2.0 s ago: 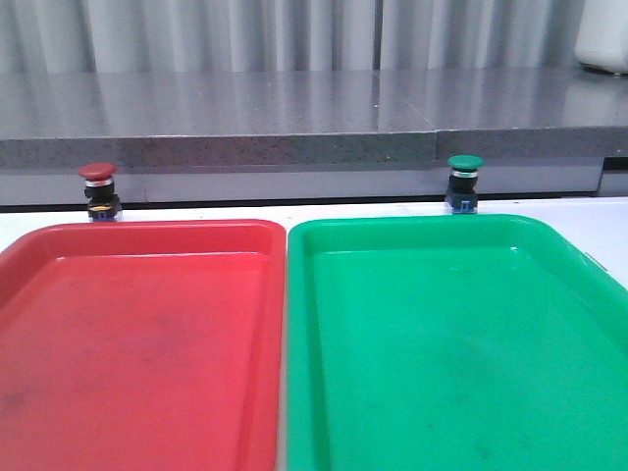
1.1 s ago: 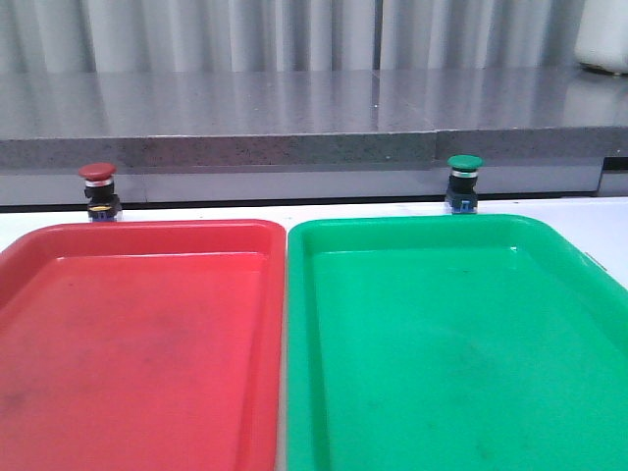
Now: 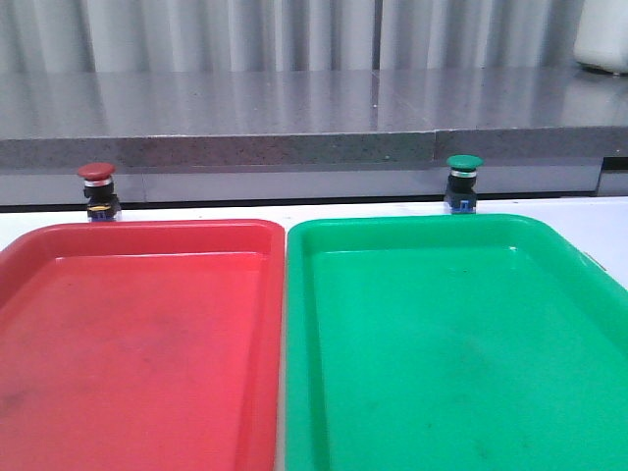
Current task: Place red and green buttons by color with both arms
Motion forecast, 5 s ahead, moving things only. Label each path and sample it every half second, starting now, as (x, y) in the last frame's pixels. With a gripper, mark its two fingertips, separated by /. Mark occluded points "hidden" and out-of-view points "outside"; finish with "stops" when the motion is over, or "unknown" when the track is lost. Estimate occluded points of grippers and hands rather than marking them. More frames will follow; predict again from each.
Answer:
red push button: (100, 195) (100, 195) (100, 195) (100, 195) (100, 195) (100, 195) (102, 195) (93, 181) (74, 194) (100, 296) (98, 297)
robot's left gripper: outside outside outside outside outside/(53, 52) (44, 149)/(100, 146) (64, 166)/(94, 164) (52, 126)/(80, 124) (29, 147)/(63, 145) (52, 245)/(90, 243) (48, 183)/(101, 178)

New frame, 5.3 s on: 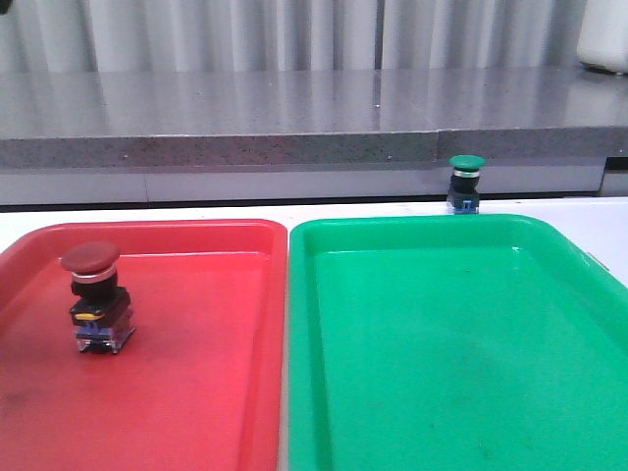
green push button: (463, 187) (463, 187) (463, 187) (463, 187) (463, 187) (463, 187) (463, 187) (463, 187) (467, 159) (477, 141) (490, 194)
robot's right gripper: outside outside outside outside outside outside (472, 124)/(534, 126) (433, 161)/(486, 165) (442, 164)/(473, 166) (450, 78)/(485, 81) (484, 152)/(528, 158)

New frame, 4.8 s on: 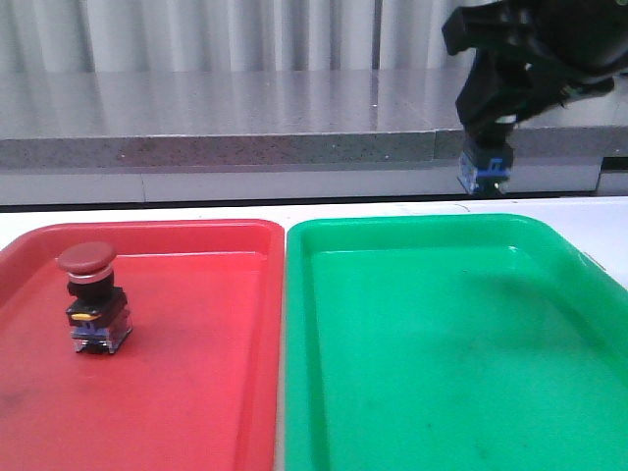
green push button: (489, 148) (492, 268) (483, 294) stops
robot's right gripper: (472, 101)/(513, 107) (477, 215)/(523, 223) (468, 245)/(513, 255) (459, 246)/(522, 259) (506, 83)/(540, 97) outside outside stops

